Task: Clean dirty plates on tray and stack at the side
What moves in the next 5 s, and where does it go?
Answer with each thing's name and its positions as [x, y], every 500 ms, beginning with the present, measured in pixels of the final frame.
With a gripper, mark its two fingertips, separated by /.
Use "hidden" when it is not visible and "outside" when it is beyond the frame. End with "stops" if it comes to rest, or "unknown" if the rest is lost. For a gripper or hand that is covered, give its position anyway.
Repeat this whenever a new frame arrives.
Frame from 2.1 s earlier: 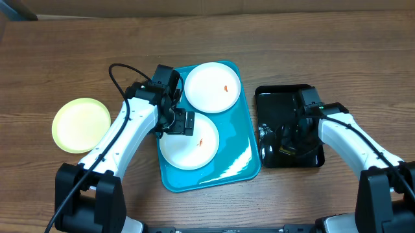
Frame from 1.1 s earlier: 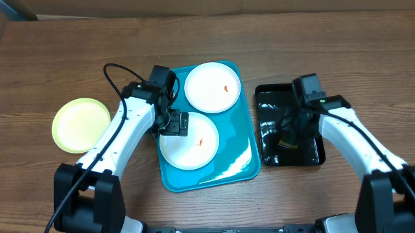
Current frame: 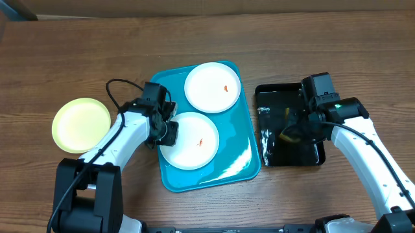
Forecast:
white plate: [189, 140] [189, 140] [190, 141] [194, 142] [200, 144] [201, 142] [202, 141] [203, 141] [205, 141] [201, 138] [196, 134]
green and yellow sponge: [290, 126] [290, 126] [290, 126] [281, 127] [236, 133] [201, 142] [207, 140] [223, 135] [240, 130] [258, 132] [277, 135]
robot's left gripper: [164, 138]/[173, 139] [162, 141]/[175, 142] [156, 132]/[171, 134] [168, 143]/[170, 143] [172, 142]/[172, 142] [172, 143]/[172, 143] [173, 143]/[173, 143] [176, 143]/[177, 143] [175, 143]/[175, 143] [174, 136]/[174, 136] [164, 132]/[164, 132]
robot's right gripper: [293, 128]/[293, 128] [293, 129]/[293, 129] [293, 129]/[293, 129] [292, 129]/[292, 129] [237, 136]/[237, 136] [201, 147]/[201, 147] [214, 143]/[214, 143] [235, 138]/[235, 138] [250, 125]/[250, 125] [281, 110]/[281, 110] [286, 133]/[290, 135]

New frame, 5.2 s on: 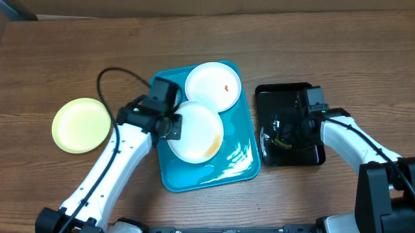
white plate: [195, 132] [226, 116] [257, 102] [258, 99] [261, 104] [276, 102] [272, 97] [272, 93] [268, 98] [234, 108] [201, 124]
robot's left gripper: [167, 126]/[168, 126] [195, 111]/[195, 111] [223, 92]/[223, 92] [221, 91]/[221, 91] [229, 88]/[229, 88] [250, 90]/[250, 90] [260, 84]/[260, 84] [262, 82]/[262, 82] [254, 90]/[254, 90] [199, 86]/[199, 86] [169, 108]/[170, 108]
robot's right gripper: [278, 133]/[294, 140] [278, 133]/[294, 140] [278, 136]/[293, 142] [280, 141]/[290, 145] [296, 135]/[314, 145] [337, 125]/[352, 143] [334, 124]/[348, 142] [334, 125]/[348, 143] [333, 126]/[348, 144] [328, 127]/[344, 143] [304, 133]/[322, 143]

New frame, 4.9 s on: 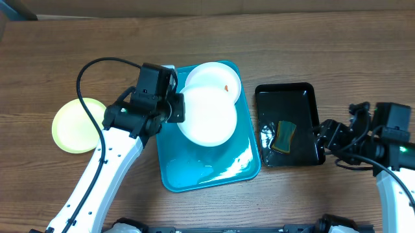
white plate: [207, 115] [179, 157] [182, 152] [184, 147] [185, 150] [151, 136] [117, 124] [99, 125] [82, 125] stops
robot's left gripper: [174, 106]/[175, 105] [109, 110]/[109, 110] [148, 135]/[165, 133] [150, 151]/[157, 151] [157, 157]/[157, 157] [128, 129]/[128, 129] [49, 147]/[49, 147] [51, 152]/[65, 133] [112, 91]/[132, 86] [176, 83]/[192, 84] [188, 94]/[189, 94]
robot's right gripper: [309, 132]/[327, 143] [301, 134]/[319, 144] [299, 136]/[318, 146] [299, 136]/[317, 146] [299, 136]/[317, 146] [299, 136]/[317, 146] [300, 136]/[317, 145] [299, 136]/[317, 146] [300, 134]/[318, 144] [299, 137]/[317, 147] [299, 138]/[317, 148]

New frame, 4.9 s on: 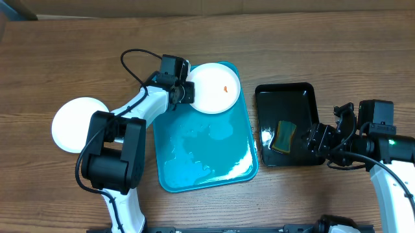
pinkish white plate: [211, 88] [213, 108] [211, 129] [214, 133] [214, 133] [215, 132] [216, 128] [217, 128] [216, 129] [212, 129] [204, 128]
green and yellow sponge: [283, 137] [283, 138] [283, 140] [282, 137] [282, 130] [281, 131] [264, 119] [218, 130] [219, 131] [235, 126] [251, 122]
robot's left gripper: [187, 92]/[188, 92] [183, 118]/[183, 118] [182, 134]/[182, 134] [186, 135]/[186, 135] [186, 135]/[186, 135] [186, 135]/[186, 135] [189, 131]/[189, 131] [189, 132]/[189, 132] [188, 134]/[188, 134] [184, 135]/[184, 135] [176, 133]/[176, 133]
robot's right gripper: [299, 138]/[317, 148] [303, 138]/[318, 146] [281, 133]/[297, 138] [288, 135]/[288, 135] [280, 122]/[293, 126] [284, 128]/[284, 128] [268, 120]/[268, 120] [219, 134]/[219, 134] [226, 133]/[226, 133] [241, 129]/[241, 129] [255, 119]/[255, 119]

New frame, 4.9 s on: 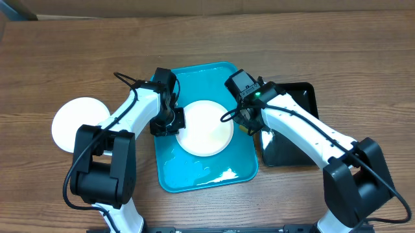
pinkish white plate: [204, 128] [205, 128] [205, 128] [209, 121] [218, 102] [268, 93] [281, 86] [282, 80] [284, 78] [284, 80] [283, 83]
green and yellow sponge: [246, 123] [277, 118] [288, 125] [284, 130] [284, 129] [284, 129] [284, 129] [284, 129] [284, 129] [284, 129] hidden
robot's left gripper: [176, 134]/[177, 134] [177, 131]/[177, 131] [177, 130]/[177, 130] [182, 130]/[182, 130] [189, 102]/[189, 102] [235, 86]/[235, 86] [249, 78]/[250, 78] [254, 67]/[254, 67] [260, 65]/[260, 65] [265, 67]/[266, 67] [270, 67]/[270, 67]
robot's right gripper: [253, 120]/[253, 120] [298, 107]/[298, 107] [290, 123]/[292, 124] [289, 116]/[314, 127] [324, 124]/[350, 143] stops

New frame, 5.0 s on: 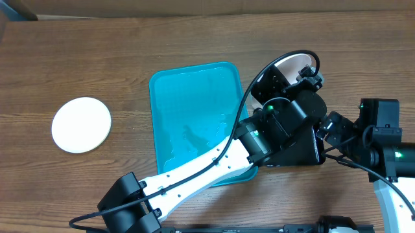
pinkish white plate: [283, 83] [272, 87] [172, 93] [87, 102] [72, 123] [82, 124] stops
robot's left gripper: [270, 67]/[270, 67] [250, 75]/[250, 75] [141, 85]/[141, 85] [57, 126]/[57, 126] [48, 147]/[51, 142] [68, 134]/[83, 117] [110, 132]/[147, 132] [103, 148]/[143, 148] stops
robot's right gripper: [322, 125]/[349, 145] [322, 126]/[349, 145] [322, 128]/[350, 147] [321, 128]/[350, 147] [321, 129]/[350, 148] [313, 123]/[340, 136] [309, 129]/[340, 135] [307, 130]/[338, 136] [322, 144]/[358, 150] [322, 141]/[357, 144] [307, 132]/[337, 132]

